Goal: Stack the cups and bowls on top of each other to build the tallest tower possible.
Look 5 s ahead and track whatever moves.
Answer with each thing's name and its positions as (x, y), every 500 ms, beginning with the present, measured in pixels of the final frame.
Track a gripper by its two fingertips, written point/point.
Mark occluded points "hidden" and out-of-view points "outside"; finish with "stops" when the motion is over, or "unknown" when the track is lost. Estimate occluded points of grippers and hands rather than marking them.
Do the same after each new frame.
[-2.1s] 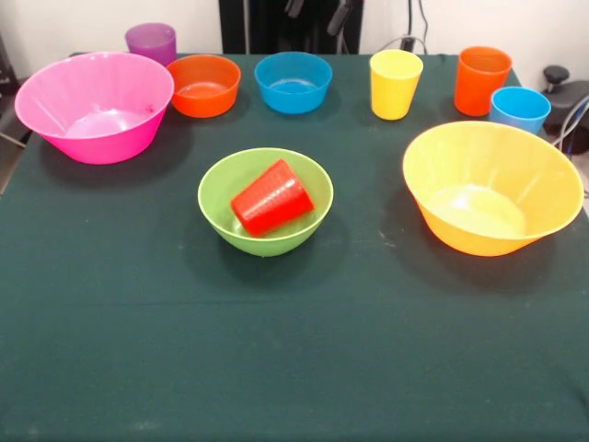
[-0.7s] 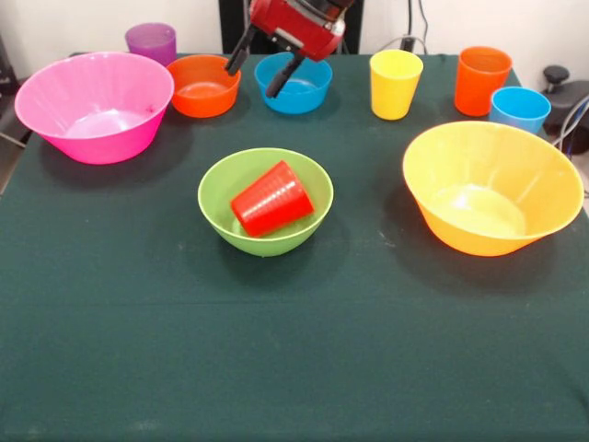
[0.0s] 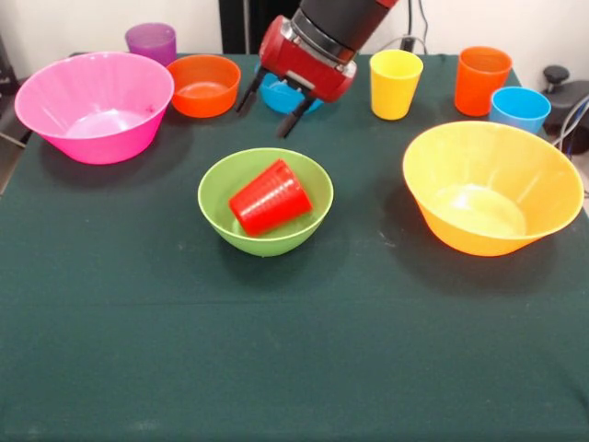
gripper: (278, 132)/(249, 116) (285, 149)/(256, 133) (294, 171)/(264, 155) (299, 192)/(268, 176) (286, 196)/(257, 180) (279, 195)/(250, 179) (277, 194)/(247, 178) (269, 194)/(240, 178) stops

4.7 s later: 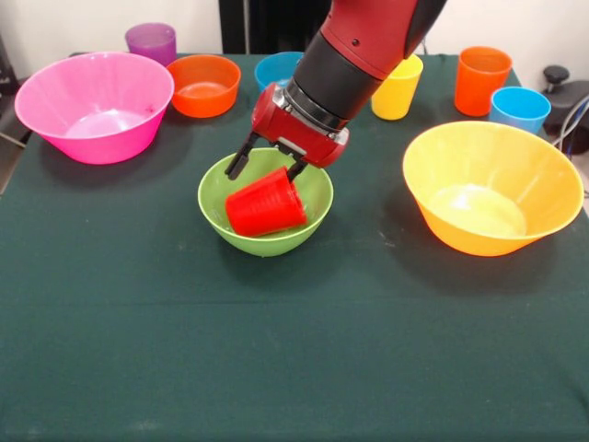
red cup: (266, 203) (266, 203) (265, 203) (265, 203) (265, 203) (264, 203) (264, 203) (264, 203) (264, 203) (270, 203) (278, 203)
gripper: (269, 194)/(239, 178) (267, 194)/(238, 178) (266, 194)/(236, 177) (266, 194)/(236, 177) (264, 194)/(235, 177) (264, 194)/(234, 177) (262, 194)/(233, 177) (262, 194)/(233, 177) (262, 194)/(233, 177) (262, 197)/(231, 181) (259, 193)/(227, 175)

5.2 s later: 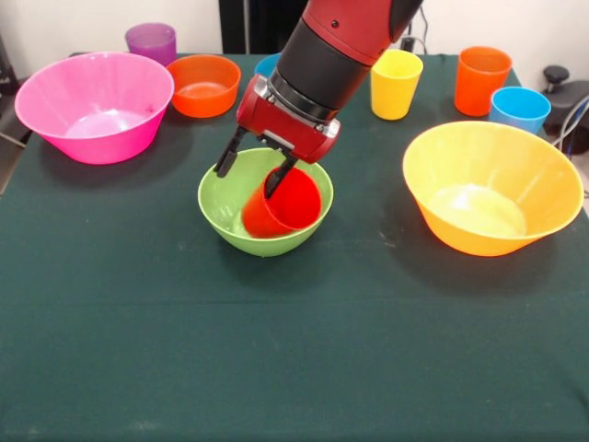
red cup: (282, 203) (248, 198) stops
gripper: (260, 193)/(228, 175) (260, 193)/(228, 176) (260, 193)/(228, 176) (270, 183)/(238, 165) (288, 84)/(254, 62) (295, 20)/outside (301, 58)/(266, 41) (307, 71)/(274, 57) (300, 72)/(267, 59) (296, 102)/(264, 88) (307, 111)/(275, 98)

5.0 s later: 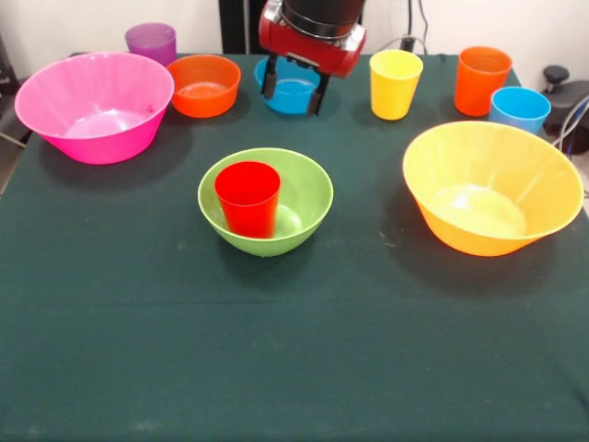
gripper: (307, 111)/(275, 98) (314, 113)/(282, 101) (310, 135)/(278, 122) (311, 148)/(279, 136) (316, 126)/(285, 116) (311, 95)/(281, 85) (304, 107)/(274, 96) (296, 124)/(267, 112) (289, 138)/(260, 125) (282, 160)/(252, 146) (279, 170)/(248, 155)

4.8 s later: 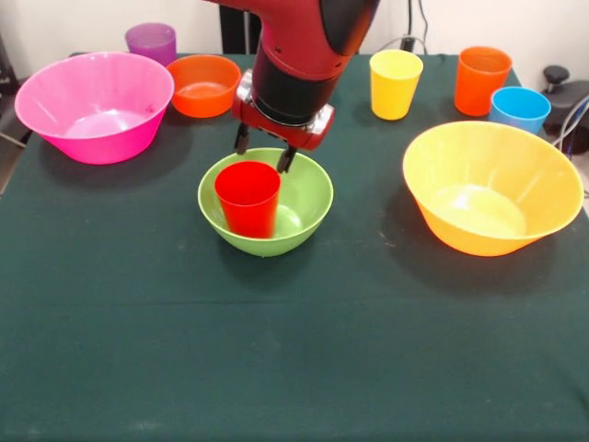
gripper: (280, 166)/(249, 152) (282, 171)/(251, 156) (295, 173)/(265, 159) (307, 182)/(276, 169) (305, 193)/(275, 180) (308, 189)/(277, 176) (323, 124)/(290, 109) (328, 74)/(294, 58) (329, 87)/(295, 72) (339, 94)/(307, 80) (398, 87)/(365, 74)

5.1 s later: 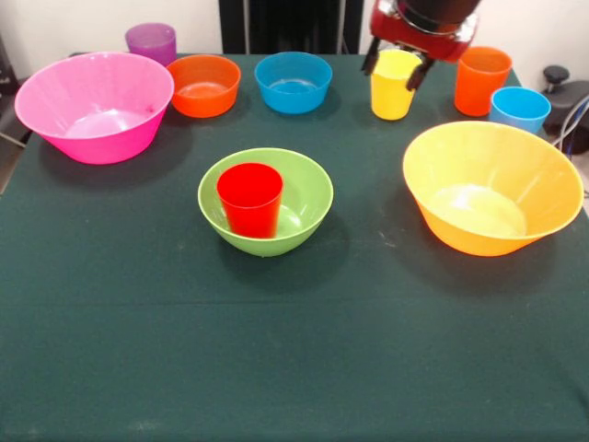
gripper: (404, 85)/(372, 73) (425, 102)/(391, 89) (394, 145)/(362, 133) (397, 154)/(367, 143) (413, 117)/(380, 104) (423, 96)/(387, 82) (415, 108)/(382, 95) (414, 119)/(381, 107) (435, 119)/(402, 107) (454, 97)/(419, 84) (446, 66)/(409, 52)

